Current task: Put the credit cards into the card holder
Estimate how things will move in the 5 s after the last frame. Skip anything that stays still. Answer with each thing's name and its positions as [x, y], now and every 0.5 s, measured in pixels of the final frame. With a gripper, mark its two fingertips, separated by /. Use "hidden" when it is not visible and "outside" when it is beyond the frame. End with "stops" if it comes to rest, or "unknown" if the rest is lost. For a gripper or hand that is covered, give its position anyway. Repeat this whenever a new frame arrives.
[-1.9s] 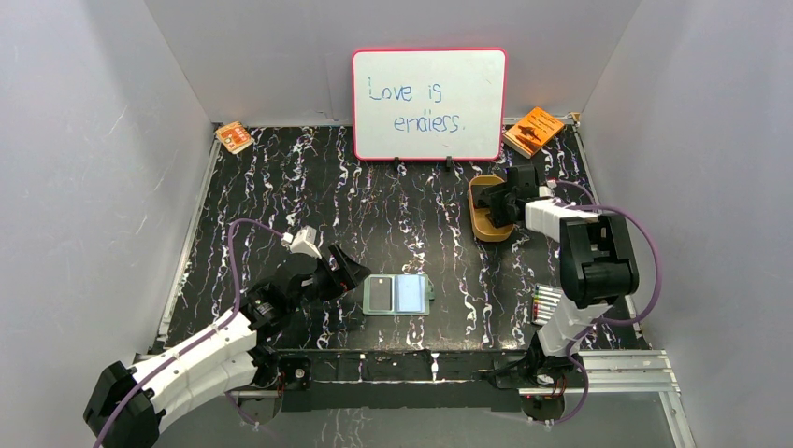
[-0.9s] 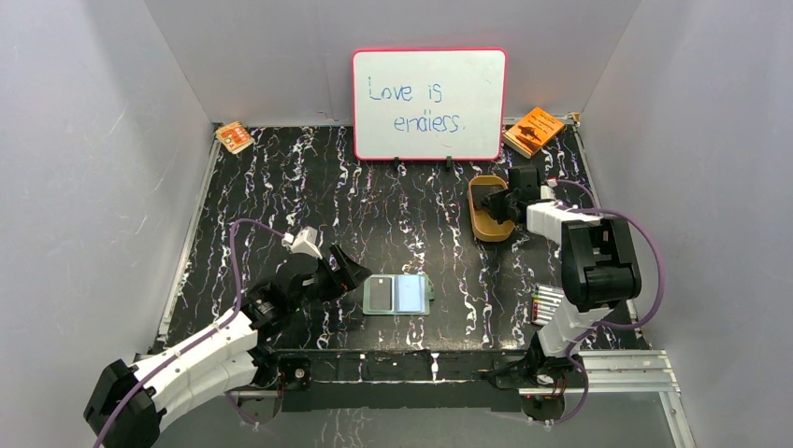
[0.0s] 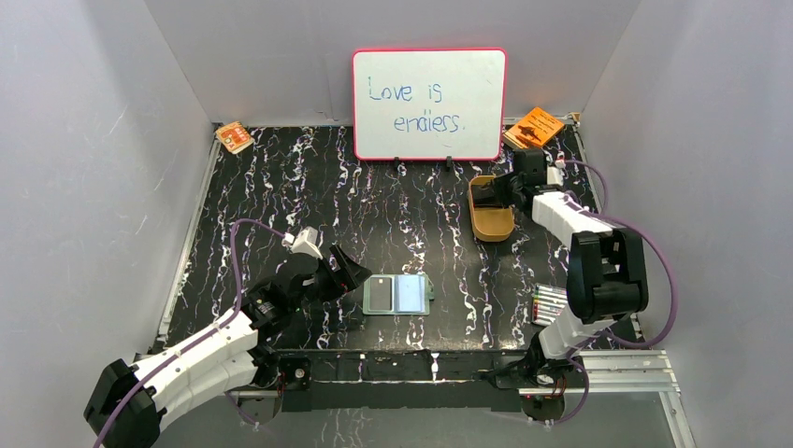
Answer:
black credit card: [487, 193] [452, 178] [444, 179] [430, 182] [428, 268] [430, 296] [434, 297] [435, 297] [433, 302] [427, 297] [425, 296]
robot's left gripper: [348, 281]/[370, 271] [341, 279]/[363, 269] [335, 276]/[358, 265] [334, 281]/[358, 270] [358, 280]/[382, 272] [387, 280]/[410, 274] [393, 285]/[416, 284] [394, 285]/[406, 285] [397, 285]/[400, 285] stops
robot's right gripper: [493, 187]/[493, 187] [479, 150]/[479, 150] [443, 186]/[443, 186] [433, 187]/[433, 187] [432, 292]/[432, 292] [434, 300]/[434, 300] [436, 297]/[436, 297] [439, 299]/[439, 299] [436, 305]/[436, 305] [431, 300]/[431, 300] [430, 299]/[430, 299]

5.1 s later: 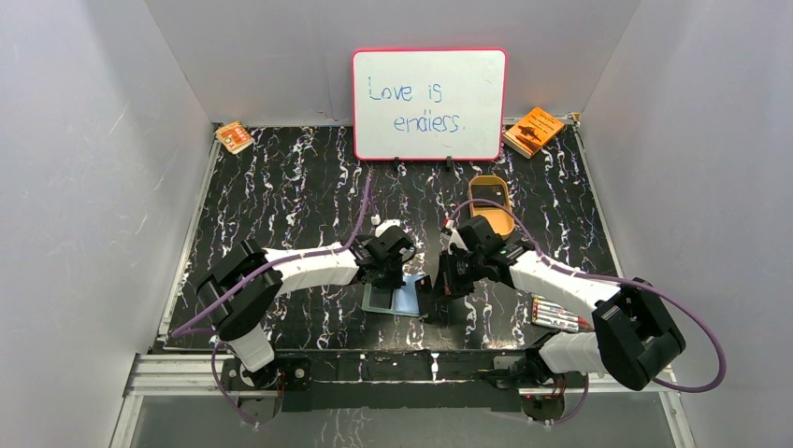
green card holder with clear sleeves: [396, 295] [396, 295] [396, 295] [396, 295] [396, 295] [394, 296] [389, 297] [389, 297] [386, 298] stops
robot's left gripper: [397, 285]/[399, 285] [397, 285]/[399, 285] [397, 285]/[399, 285] [397, 285]/[399, 285] [396, 285]/[400, 285] [390, 285]/[406, 284] [380, 285]/[405, 285] [377, 284]/[408, 284] [380, 284]/[400, 284] [386, 284]/[392, 284] [388, 283]/[390, 283]
robot's right gripper: [430, 300]/[430, 300] [428, 295]/[428, 295] [428, 300]/[428, 300] [428, 301]/[428, 301] [422, 307]/[422, 307] [422, 305]/[422, 305] [421, 305]/[421, 305] [418, 303]/[418, 303] stops

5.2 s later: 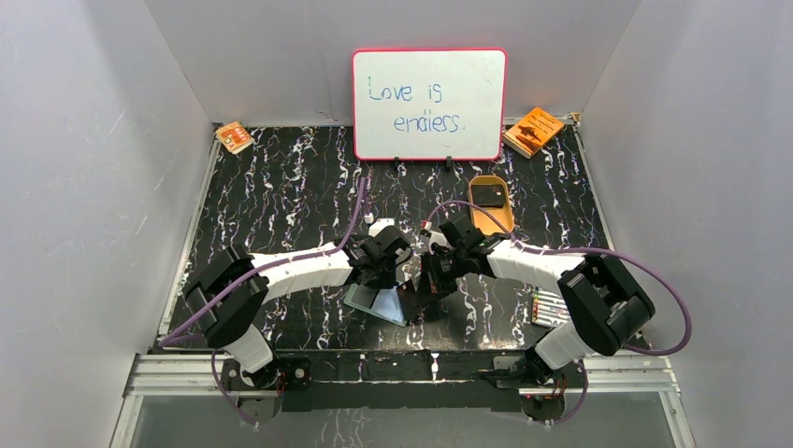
black credit card: [410, 299] [413, 301] [407, 300] [402, 299] [394, 299] [373, 294] [370, 290] stops
robot's left gripper: [388, 283]/[390, 283] [387, 283]/[390, 283] [385, 283]/[391, 283] [370, 270]/[394, 269] [334, 280]/[363, 274] [324, 286]/[352, 277] [318, 288]/[342, 278] [319, 295]/[330, 289] [327, 294]/[332, 291] stops
robot's right gripper: [414, 303]/[414, 303] [416, 305]/[416, 305] [413, 309]/[413, 309] [406, 304]/[406, 304] [392, 302]/[392, 302] [376, 298]/[376, 298] [375, 293]/[375, 293] stops

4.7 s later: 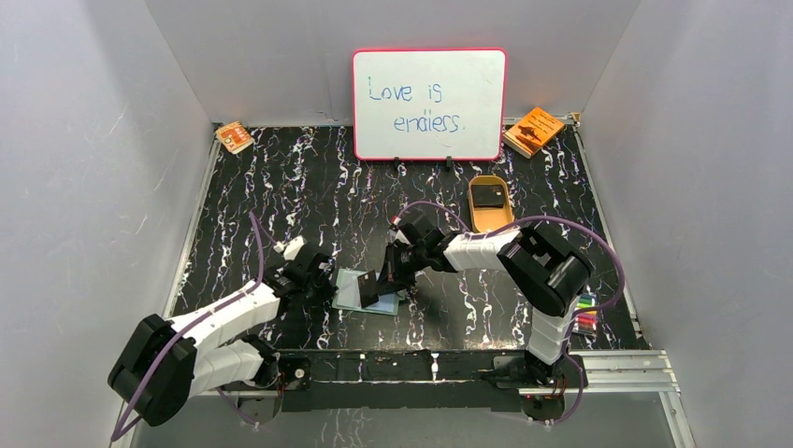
robot's right gripper: [374, 293]/[374, 293] [370, 292]/[370, 292] [367, 291]/[367, 291] [364, 292]/[364, 292] [360, 292]/[360, 292] [356, 290]/[365, 294] [353, 291]/[362, 295] [353, 288]/[369, 292] [360, 286]/[377, 289] [360, 276]/[378, 278] [377, 267]/[385, 267]

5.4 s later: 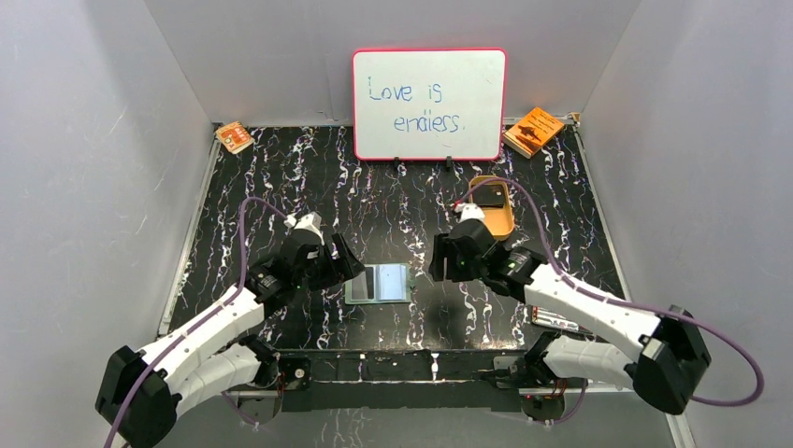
black credit card: [488, 197] [488, 197] [488, 197] [488, 197] [488, 197] [488, 197] [488, 197] [488, 197] [488, 196] [488, 195] [490, 177]
robot's left gripper: [337, 276]/[363, 266] [331, 277]/[359, 265] [328, 284]/[355, 270] [326, 284]/[352, 269] stops
robot's right gripper: [431, 268]/[455, 267] [483, 201]/[500, 215] [485, 195]/[494, 216] [484, 187]/[491, 209] [484, 194]/[490, 214] [483, 198]/[487, 212] [483, 201]/[485, 209] [484, 203]/[485, 208] [485, 203]/[485, 203] [488, 198]/[488, 198] [493, 157]/[493, 157]

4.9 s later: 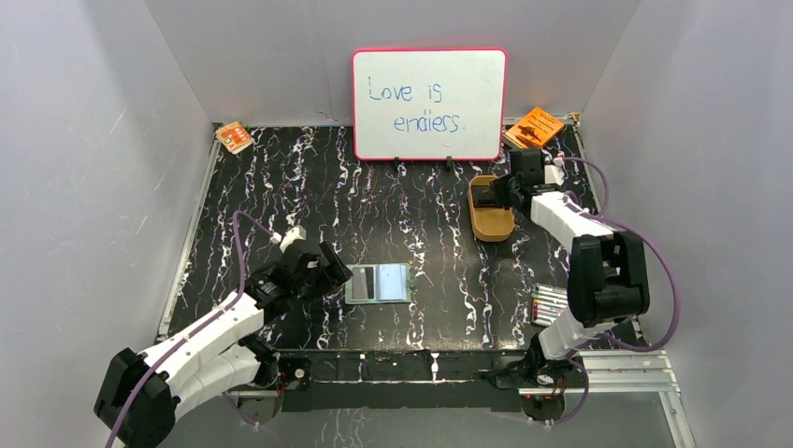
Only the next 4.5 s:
black credit card: [487, 194] [480, 158] [449, 181] [427, 251] [415, 286] [411, 294] stops
robot's left gripper: [325, 287]/[350, 272] [321, 284]/[346, 269] [318, 286]/[342, 269] [330, 283]/[359, 272] [356, 282]/[386, 275] [363, 279]/[389, 273] [368, 275]/[390, 271] [368, 275]/[389, 272] [368, 275]/[391, 271] [366, 262]/[394, 260]
robot's right gripper: [494, 189]/[494, 189] [464, 150]/[464, 150] [449, 185]/[449, 185] [419, 276]/[419, 276] [420, 296]/[420, 296] [413, 297]/[413, 297] [418, 303]/[418, 303] stops

